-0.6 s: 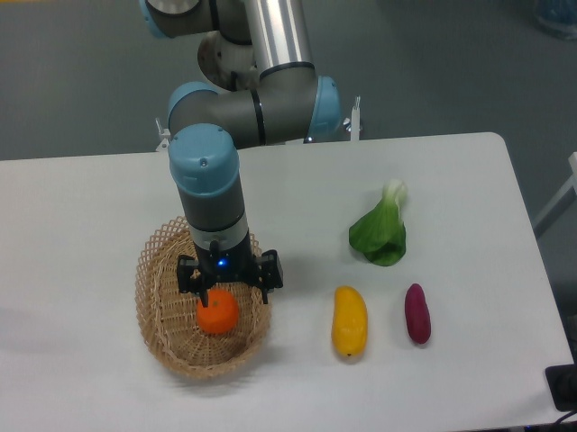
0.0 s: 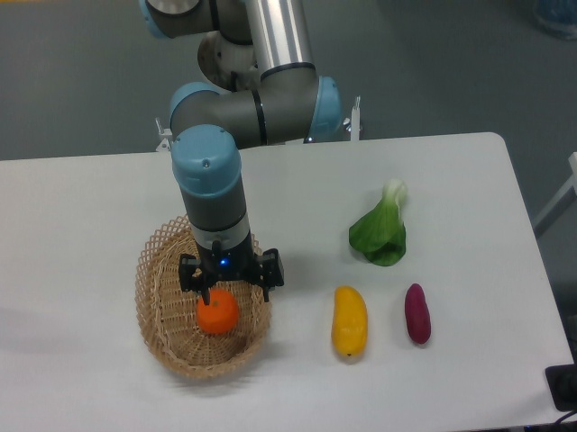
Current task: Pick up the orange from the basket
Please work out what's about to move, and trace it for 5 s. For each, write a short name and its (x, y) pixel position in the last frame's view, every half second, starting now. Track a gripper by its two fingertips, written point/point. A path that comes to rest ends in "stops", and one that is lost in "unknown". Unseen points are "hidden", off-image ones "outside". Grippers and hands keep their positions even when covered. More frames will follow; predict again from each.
orange: (217, 312) (217, 312) (217, 312) (217, 312) (217, 312) (215, 313) (215, 314) (270, 284) (384, 225) (441, 195) (452, 188)
gripper: (264, 298)/(209, 301) (261, 295)/(209, 293) (256, 302)/(206, 300) (243, 306)/(194, 300) (237, 308)/(188, 304) (233, 313)/(195, 309) (230, 314)/(198, 310) (280, 287)/(244, 282) (417, 218)/(379, 211) (479, 188)/(441, 180) (478, 187)/(440, 179)

